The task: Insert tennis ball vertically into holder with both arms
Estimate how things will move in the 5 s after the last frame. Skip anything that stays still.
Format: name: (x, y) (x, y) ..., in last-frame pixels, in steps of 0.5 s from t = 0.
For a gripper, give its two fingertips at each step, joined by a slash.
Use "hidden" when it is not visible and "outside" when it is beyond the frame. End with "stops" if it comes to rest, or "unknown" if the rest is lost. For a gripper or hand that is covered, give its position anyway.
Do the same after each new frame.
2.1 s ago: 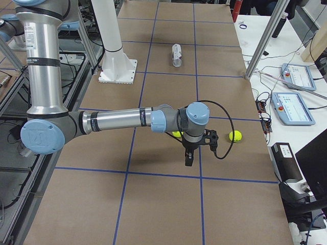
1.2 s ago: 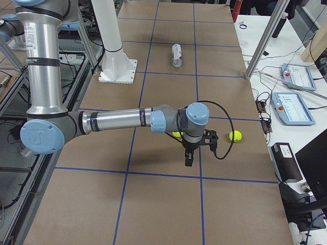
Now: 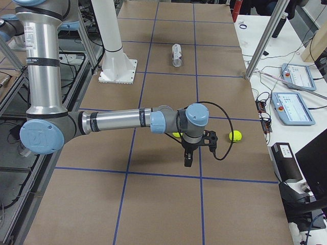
robot's left gripper: outside outside outside/(183, 1) (189, 4)/(187, 6) (195, 13)/(191, 15) (195, 26)/(187, 28) (189, 41)/(179, 42) (186, 51)/(174, 52) (185, 53)/(174, 54) (184, 55)/(173, 56) (182, 58)/(171, 58)

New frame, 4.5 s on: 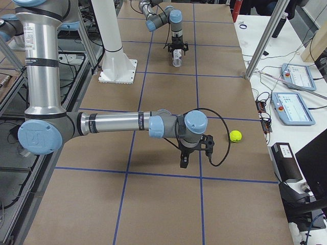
clear tennis ball can: (177, 55) (177, 55) (177, 55) (177, 55) (177, 55) (177, 55) (178, 56) (181, 56) (186, 57) (190, 57) (192, 58)
robot's left gripper: (184, 55)/(173, 56) (182, 58)/(171, 58) (182, 60)/(171, 61) (182, 62)/(171, 62) (182, 62)/(171, 63) (182, 64)/(172, 64) (182, 64)/(173, 65) (186, 63)/(177, 64) (194, 57)/(184, 61) (200, 53)/(192, 57) (202, 49)/(194, 54)
robot's right gripper: (184, 147)/(183, 164) (184, 147)/(182, 164) (184, 147)/(182, 164) (184, 147)/(183, 164) (184, 147)/(183, 164) (184, 147)/(183, 164) (184, 147)/(183, 164) (184, 147)/(183, 164) (184, 145)/(183, 162) (186, 139)/(185, 156) (186, 133)/(185, 150)

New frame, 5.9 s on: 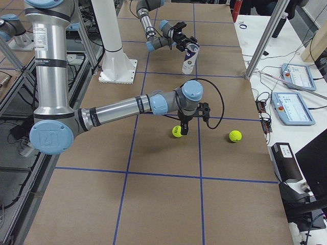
yellow tennis ball: (178, 132) (178, 132) (179, 132) (179, 132) (180, 129) (185, 110) (191, 91) (194, 75) (195, 63) (196, 52) (196, 45)
robot's right gripper: (182, 117)/(182, 132) (175, 122)/(177, 135) (175, 125)/(175, 137) (176, 128)/(177, 140) (178, 129)/(179, 138) (184, 123)/(185, 131) (191, 99)/(191, 107) (193, 70)/(192, 78) (194, 55)/(192, 63) (196, 47)/(193, 55) (197, 44)/(194, 51)

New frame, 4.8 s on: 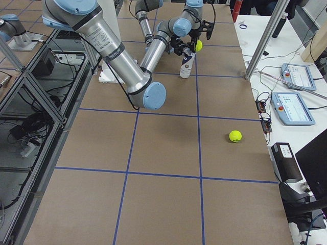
robot's right gripper: (196, 45)/(194, 52) (196, 44)/(194, 51) (196, 44)/(193, 51) (193, 44)/(190, 51) (191, 45)/(188, 52) (191, 45)/(188, 52) (191, 45)/(188, 52) (190, 45)/(187, 53) (190, 43)/(187, 52) (199, 51)/(196, 60) (209, 67)/(206, 78)

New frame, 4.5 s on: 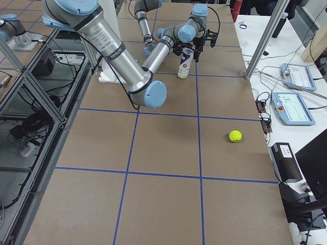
yellow tennis ball: (235, 136) (235, 136) (235, 136) (235, 136) (235, 136) (235, 136) (235, 136) (236, 135) (233, 128) (223, 103) (214, 79)
robot's right gripper: (200, 52)/(196, 61) (210, 69)/(207, 79) (224, 93)/(221, 104) (236, 118)/(233, 129) (237, 128)/(235, 139) (236, 129)/(234, 140) (235, 131)/(233, 142) (235, 133)/(234, 142) (236, 131)/(235, 139) (234, 115)/(232, 123) (218, 78)/(213, 86)

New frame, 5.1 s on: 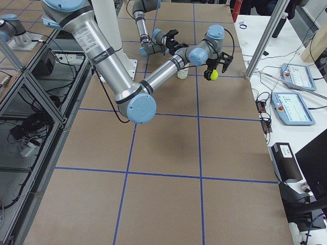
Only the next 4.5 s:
yellow tennis ball: (212, 75) (195, 57) (187, 50) (186, 49) (184, 48) hidden hidden hidden hidden hidden
robot's left gripper: (190, 53)/(182, 57) (190, 53)/(182, 57) (190, 53)/(182, 57) (190, 53)/(183, 58) (190, 53)/(182, 58) (190, 53)/(182, 58) (190, 53)/(182, 58) (189, 48)/(181, 53) (189, 33)/(181, 38) (199, 18)/(194, 25)
robot's right gripper: (213, 73)/(209, 80) (193, 53)/(188, 60) (188, 46)/(183, 53) (186, 46)/(181, 53) (186, 47)/(181, 53) (187, 45)/(182, 53) (188, 44)/(181, 53) (193, 46)/(186, 56) (199, 56)/(192, 66) (201, 79)/(197, 91)

